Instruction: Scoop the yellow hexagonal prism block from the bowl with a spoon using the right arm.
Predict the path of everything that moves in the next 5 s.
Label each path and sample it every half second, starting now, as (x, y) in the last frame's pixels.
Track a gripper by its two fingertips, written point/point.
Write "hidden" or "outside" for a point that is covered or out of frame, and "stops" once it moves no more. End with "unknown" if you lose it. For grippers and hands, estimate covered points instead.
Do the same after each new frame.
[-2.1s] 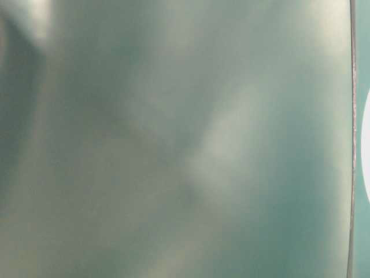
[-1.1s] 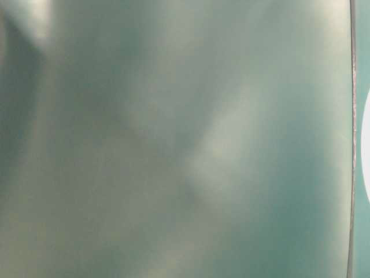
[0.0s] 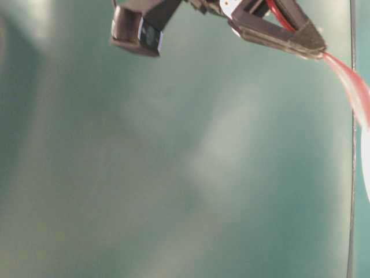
red spoon: (334, 62) (352, 66) (366, 65) (369, 65) (369, 81) (369, 102) (369, 123) (369, 125) (364, 135) (363, 138) (290, 133)
black robot gripper: (325, 47)/(321, 56) (349, 55)/(345, 65) (362, 59)/(358, 71) outside outside outside outside outside (369, 131)/(365, 138) (367, 134)/(363, 141) (291, 124)/(287, 130)

